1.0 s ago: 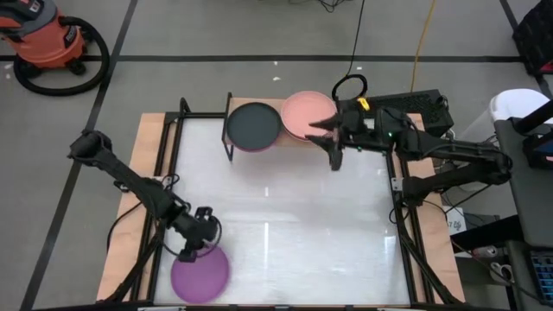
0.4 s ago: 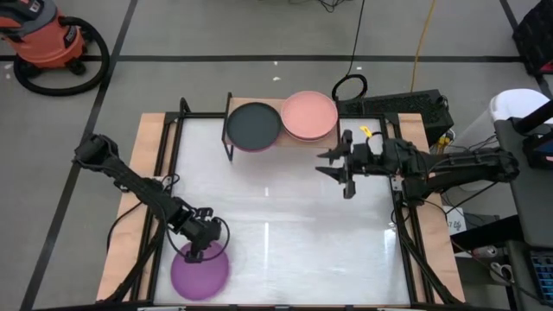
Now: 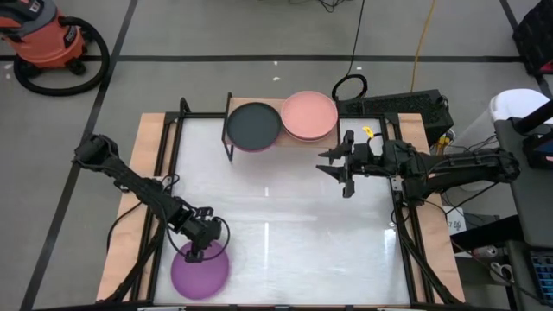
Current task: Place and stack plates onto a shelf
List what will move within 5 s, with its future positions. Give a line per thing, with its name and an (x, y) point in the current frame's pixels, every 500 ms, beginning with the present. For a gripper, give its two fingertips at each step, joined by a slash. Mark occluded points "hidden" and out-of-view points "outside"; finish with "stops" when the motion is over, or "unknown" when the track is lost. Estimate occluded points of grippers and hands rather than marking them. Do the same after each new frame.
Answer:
purple plate: (200, 270) (200, 270) (200, 270) (224, 236) (248, 168) (251, 131) (252, 118) (253, 121) stops
robot's left gripper: (212, 240)/(210, 246) (216, 241)/(214, 247) (213, 237)/(211, 243) (221, 226)/(221, 227) (232, 116)/(232, 116) (230, 103)/(230, 103) (225, 100)/(232, 104) (190, 107)/(194, 114) (193, 146)/(194, 151) (210, 158)/(210, 163) (211, 159)/(211, 164)
robot's right gripper: (317, 166)/(317, 156) (317, 166)/(317, 156) (316, 167)/(317, 157) (317, 167)/(317, 157) (315, 174)/(315, 164) (316, 186)/(315, 175) (316, 186)/(315, 175) (344, 175)/(344, 165) (348, 184)/(348, 174) stops

